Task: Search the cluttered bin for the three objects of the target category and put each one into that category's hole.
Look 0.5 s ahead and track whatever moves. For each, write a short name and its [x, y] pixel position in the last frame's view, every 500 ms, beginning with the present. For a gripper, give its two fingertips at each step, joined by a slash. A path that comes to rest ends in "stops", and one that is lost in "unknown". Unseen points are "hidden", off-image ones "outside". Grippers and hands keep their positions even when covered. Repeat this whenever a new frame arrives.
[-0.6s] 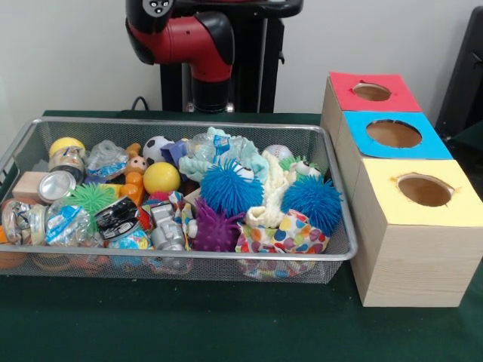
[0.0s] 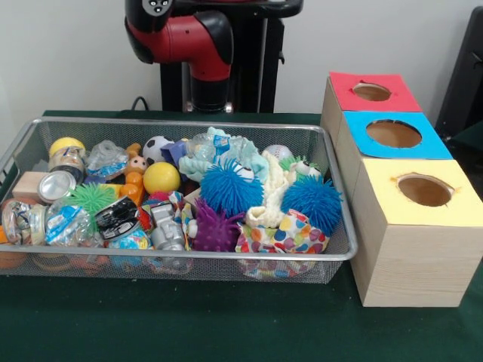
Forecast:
gripper: [216, 148]/[198, 148] [210, 132]/[193, 133]

